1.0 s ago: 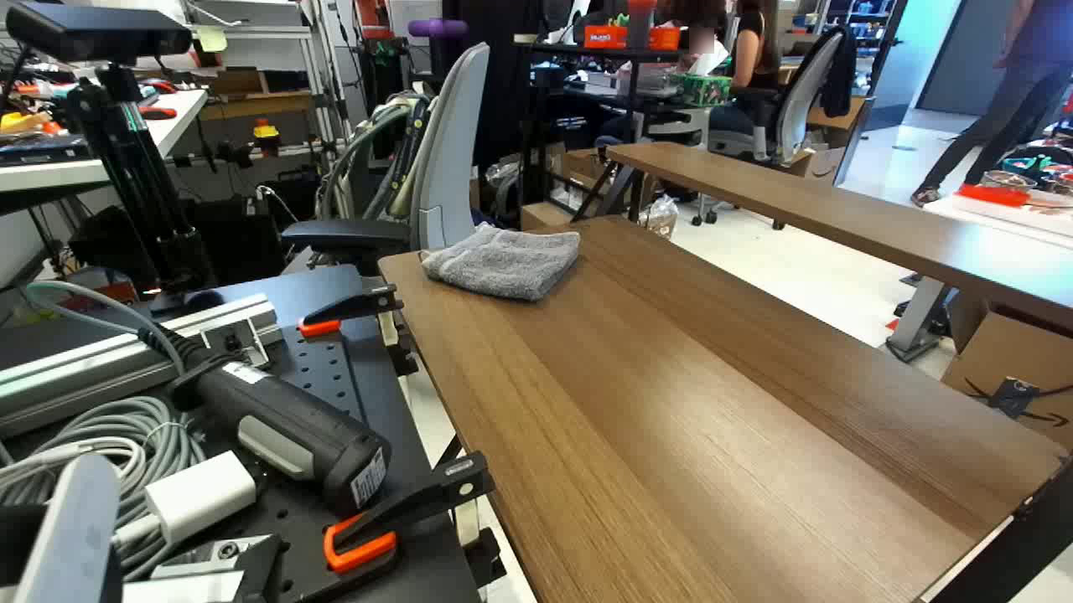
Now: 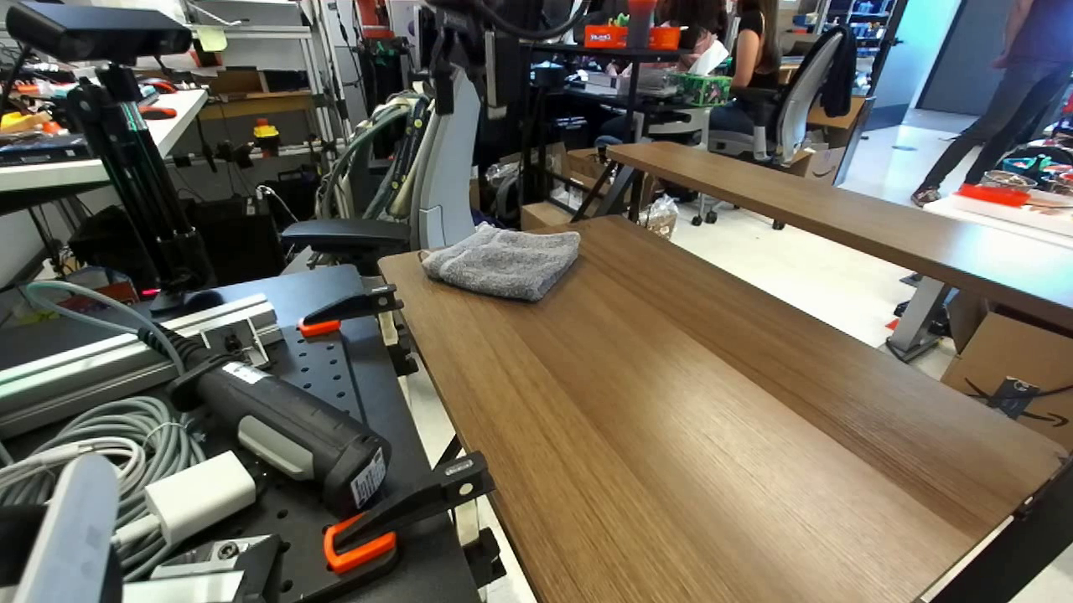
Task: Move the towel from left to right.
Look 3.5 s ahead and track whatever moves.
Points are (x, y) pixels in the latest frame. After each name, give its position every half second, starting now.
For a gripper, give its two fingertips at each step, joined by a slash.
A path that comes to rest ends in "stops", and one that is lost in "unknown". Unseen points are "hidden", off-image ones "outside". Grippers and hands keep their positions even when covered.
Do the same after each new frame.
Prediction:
gray folded towel: (503, 263) (503, 263) (503, 263) (505, 264) (527, 276) (565, 297) (665, 348) (731, 382)
robot gripper: (444, 112)/(495, 117) (454, 160)/(501, 172) (464, 207)/(507, 227) (474, 252)/(515, 279) (499, 265)/(540, 293) (536, 283)/(580, 316) (626, 326)/(678, 374) (686, 355)/(743, 412)

